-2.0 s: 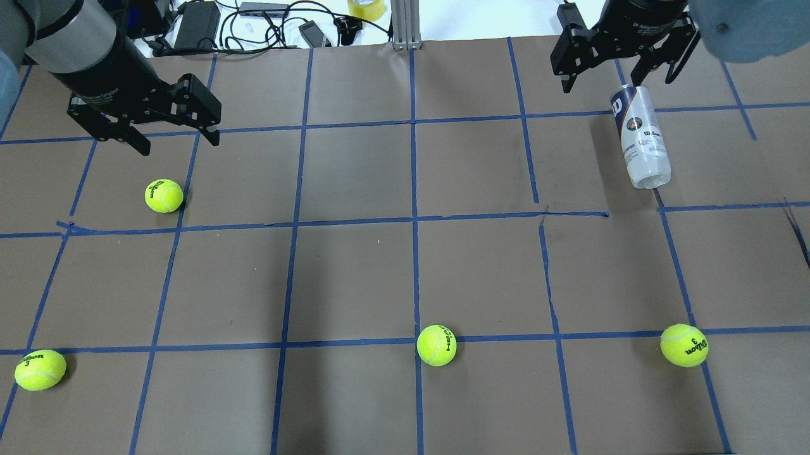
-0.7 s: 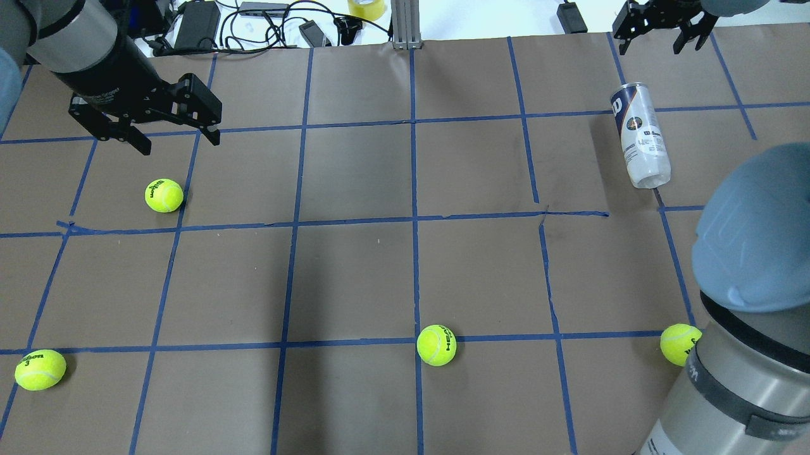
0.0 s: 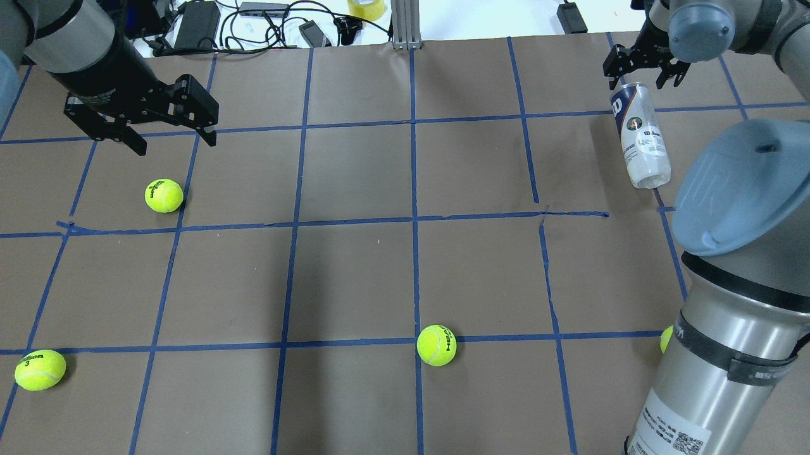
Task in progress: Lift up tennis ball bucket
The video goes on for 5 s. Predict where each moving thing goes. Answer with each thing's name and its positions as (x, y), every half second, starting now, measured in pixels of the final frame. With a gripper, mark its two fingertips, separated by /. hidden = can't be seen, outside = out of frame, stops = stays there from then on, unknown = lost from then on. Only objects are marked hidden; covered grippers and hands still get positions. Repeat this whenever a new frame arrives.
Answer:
white and blue tennis ball can: (640, 135) (640, 135) (640, 135) (630, 137) (573, 133) (504, 136) (439, 148) (406, 167) (401, 177) (395, 182) (390, 188)
robot's right gripper: (614, 85)/(658, 85) (610, 95)/(652, 94) (610, 97)/(650, 96) (608, 91)/(643, 90) (537, 89)/(572, 79) (446, 116)/(471, 91) (370, 153)/(380, 118) (353, 189)/(354, 154) (350, 199)/(350, 164) (340, 202)/(341, 166) (336, 203)/(341, 161)

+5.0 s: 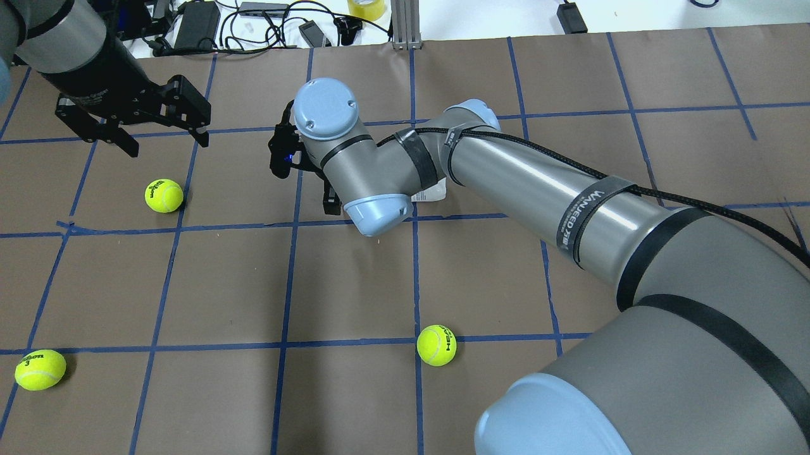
robot's left gripper: (139, 151)/(203, 142) (138, 149)/(203, 139) (147, 150)/(207, 140) (219, 152)/(265, 138) (266, 161)/(303, 144) (298, 163)/(330, 146) (322, 172)/(350, 152) (339, 181)/(367, 157) (336, 182)/(365, 158) (338, 193)/(368, 168) (350, 197)/(379, 173)
robot's right gripper: (337, 203)/(342, 160) (381, 162)/(394, 119) (450, 122)/(475, 82) (499, 95)/(541, 61) (525, 86)/(583, 72) (543, 94)/(607, 93) (556, 104)/(622, 104) stops

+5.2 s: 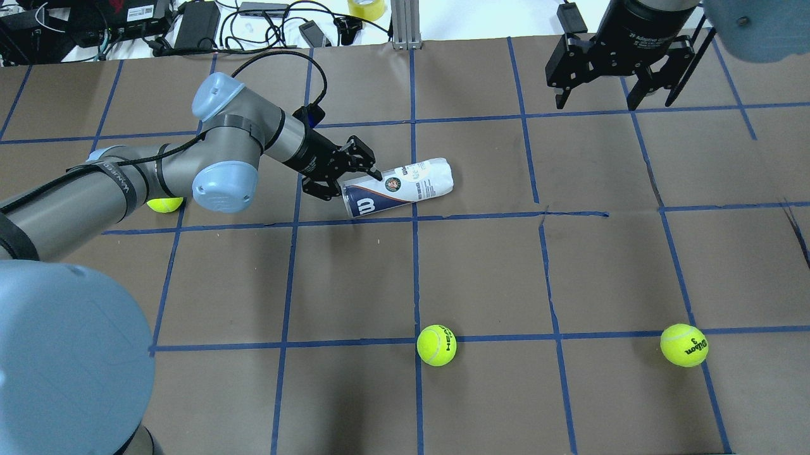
white and blue tennis ball can: (397, 187) (380, 170) (321, 141) (279, 111) (302, 117) (330, 125) (341, 131) (352, 136) stops
robot's left gripper: (357, 193)/(377, 176) (350, 154)/(360, 145) (308, 98)/(310, 97) (283, 74)/(285, 73) (322, 90)/(324, 89) (337, 98)/(339, 98) (346, 107)/(348, 106) (331, 108)/(361, 103) (298, 79)/(354, 69) (201, 73)/(265, 65) (167, 109)/(231, 102)

